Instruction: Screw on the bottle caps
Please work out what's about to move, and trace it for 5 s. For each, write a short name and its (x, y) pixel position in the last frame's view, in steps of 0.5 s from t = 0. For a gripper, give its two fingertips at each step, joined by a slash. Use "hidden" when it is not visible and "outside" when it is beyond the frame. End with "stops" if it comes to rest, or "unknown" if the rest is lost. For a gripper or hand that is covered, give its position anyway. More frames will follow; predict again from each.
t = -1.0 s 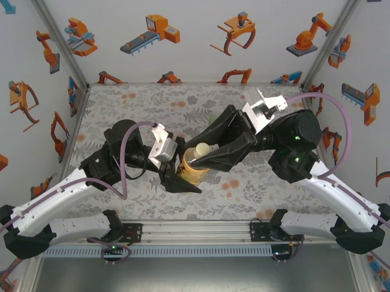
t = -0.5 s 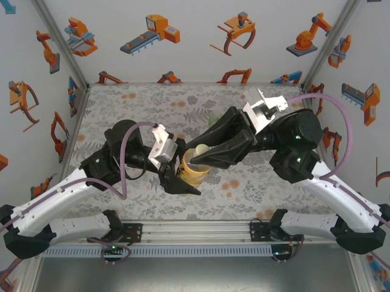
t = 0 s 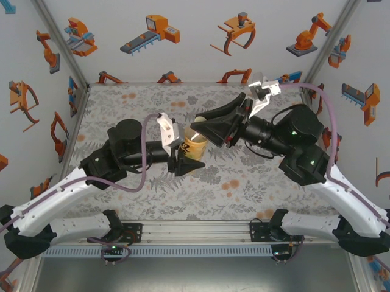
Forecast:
yellow tea bottle with cream cap: (194, 147) (194, 144) (194, 141) (194, 132) (193, 122) (188, 119) stops
robot's left gripper: (203, 143)/(206, 159) (192, 131)/(200, 143) (187, 132)/(198, 148) (178, 130)/(193, 150) (160, 137)/(179, 155) (139, 138)/(162, 148) (136, 138)/(159, 146) (133, 139)/(157, 147) (135, 137)/(159, 144) (134, 131)/(158, 135) (119, 130)/(142, 132)
robot's right gripper: (199, 110)/(202, 103) (205, 97)/(212, 96) (209, 101)/(217, 102) (208, 106)/(217, 103) (192, 97)/(199, 94) (182, 96)/(189, 93) (181, 98)/(188, 95) (178, 99)/(190, 93) (179, 93)/(200, 83) (230, 106)/(254, 99) (261, 135)/(283, 134)

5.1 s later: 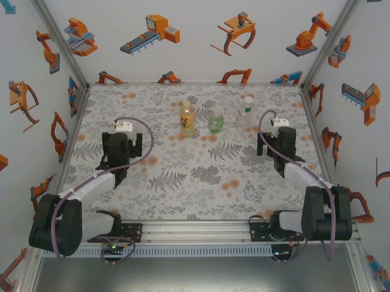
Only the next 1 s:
robot's left gripper: (115, 135)/(137, 136) (110, 129)/(132, 129) (113, 133)/(134, 133)

